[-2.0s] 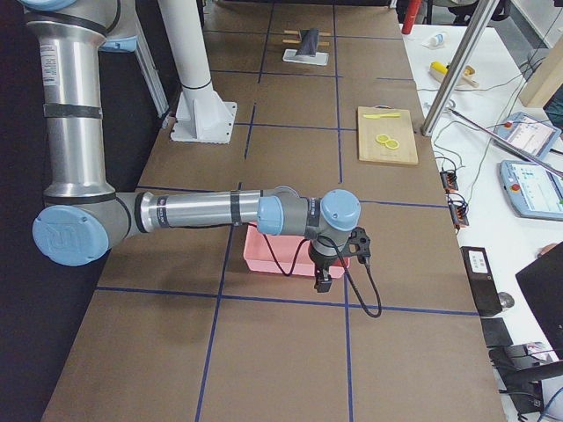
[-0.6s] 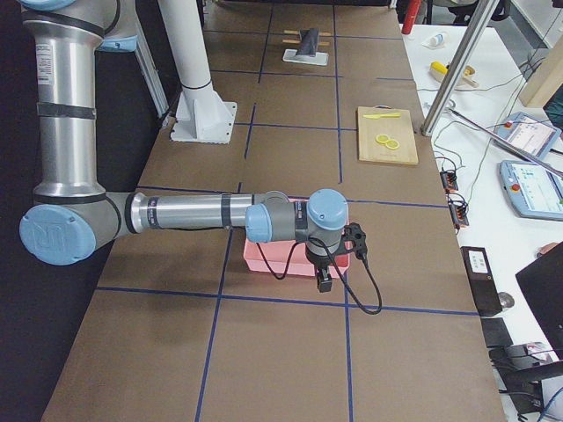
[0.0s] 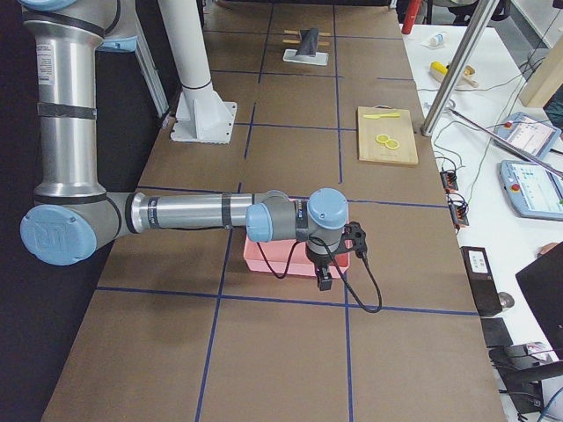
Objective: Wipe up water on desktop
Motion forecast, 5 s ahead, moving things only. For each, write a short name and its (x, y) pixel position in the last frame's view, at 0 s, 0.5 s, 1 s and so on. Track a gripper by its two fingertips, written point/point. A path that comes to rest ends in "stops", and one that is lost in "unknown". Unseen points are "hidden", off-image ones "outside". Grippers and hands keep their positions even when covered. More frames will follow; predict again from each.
grey and pink cloth: (308, 42) (308, 42) (308, 42) (308, 42) (309, 42) (311, 41) (314, 44) (317, 48) (315, 64) (319, 75) (318, 82)
robot's left gripper: outside/(322, 6) (322, 13)/(320, 20) (313, 31)/(311, 38) (312, 34)/(310, 41) (312, 36)/(311, 40) (314, 36)/(314, 37) (316, 34)/(316, 34) (321, 36)/(321, 37) (316, 57)/(317, 58) (318, 75)/(319, 75) (319, 82)/(320, 82)
robot's right gripper: (314, 253)/(321, 282) (312, 246)/(319, 275) (312, 246)/(319, 275) (311, 246)/(318, 275) (311, 246)/(318, 275) (310, 246)/(317, 275) (313, 240)/(320, 269) (318, 193)/(324, 219) (317, 151)/(324, 172) (314, 110)/(318, 130) (307, 91)/(312, 111)

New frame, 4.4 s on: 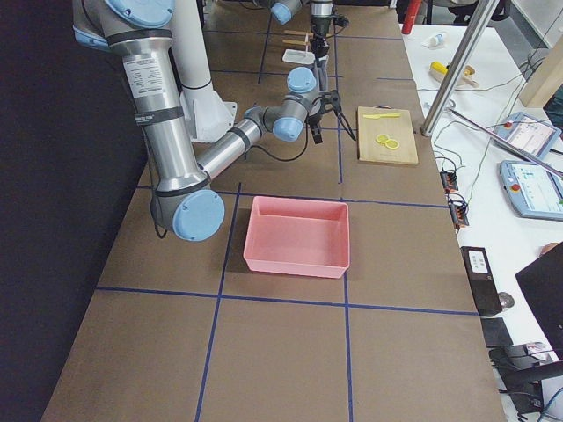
grey and pink cloth: (319, 74) (318, 80) (318, 87) (316, 93) (314, 96) (312, 99) (309, 100) (307, 101) (306, 111) (303, 126) (300, 139)
robot's left gripper: (317, 71)/(318, 72) (319, 81)/(320, 81) (318, 83)/(319, 83) (316, 86)/(318, 86) (311, 90)/(312, 90) (310, 91)/(311, 91) (309, 91)/(310, 91) (306, 90)/(311, 92) (303, 88)/(316, 91) (310, 81)/(324, 83) (316, 77)/(331, 78)
robot's right gripper: (315, 118)/(319, 138) (309, 93)/(314, 113) (301, 91)/(307, 109) (298, 89)/(305, 105) (297, 89)/(306, 104) (296, 91)/(305, 104) (301, 97)/(305, 102) (302, 101)/(302, 102) (302, 102)/(302, 103) (301, 113)/(302, 113) (296, 139)/(297, 140)

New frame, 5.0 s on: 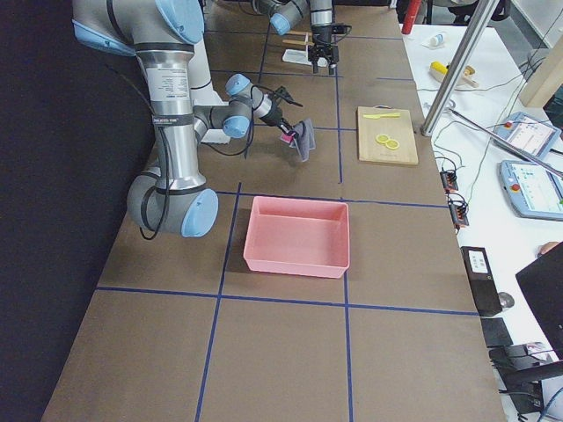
grey and pink cloth: (301, 139) (296, 143) (292, 148) (288, 152) (291, 154) (293, 161) (290, 180) (289, 165) (289, 149) (291, 162) (290, 173)
robot's left gripper: (316, 77)/(330, 78) (318, 76)/(332, 77) (323, 72)/(337, 73) (326, 63)/(339, 65) (327, 52)/(339, 54) (328, 49)/(339, 51) (328, 47)/(338, 49) (327, 36)/(334, 40) (322, 17)/(324, 24) (320, 9)/(320, 17) (319, 8)/(319, 15)
robot's right gripper: (297, 136)/(297, 137) (287, 170)/(288, 170) (277, 169)/(277, 170) (279, 146)/(280, 147) (283, 143)/(283, 144) (282, 168)/(282, 168) (279, 177)/(280, 178) (281, 153)/(281, 153) (282, 136)/(282, 136) (281, 154)/(282, 155) (279, 170)/(280, 170)

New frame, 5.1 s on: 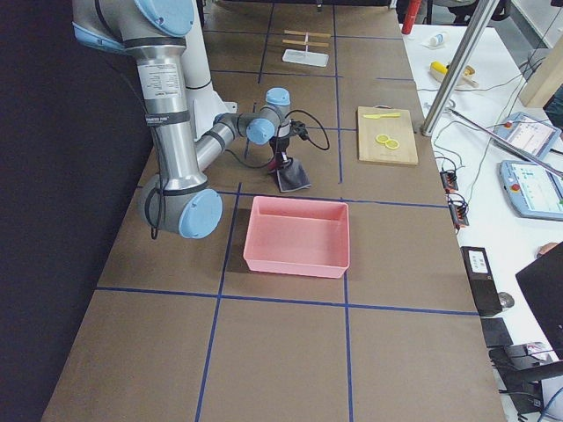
grey and pink cloth: (290, 175) (291, 160) (292, 145) (298, 140) (302, 187) (300, 223) (296, 244) stops
robot's left gripper: (318, 7)/(319, 15) (318, 6)/(318, 13) (317, 6)/(318, 13) (317, 6)/(318, 13) (317, 6)/(318, 14) (317, 6)/(318, 13) (317, 6)/(318, 14) (313, 4)/(312, 12) outside outside outside
robot's right gripper: (279, 169)/(280, 169) (278, 147)/(278, 147) (285, 130)/(285, 131) (296, 138)/(296, 138) (295, 180)/(296, 181) (292, 216)/(292, 217) (294, 225)/(298, 234) (294, 224)/(304, 247) (296, 248)/(304, 277) (293, 262)/(301, 292) (294, 261)/(303, 291)

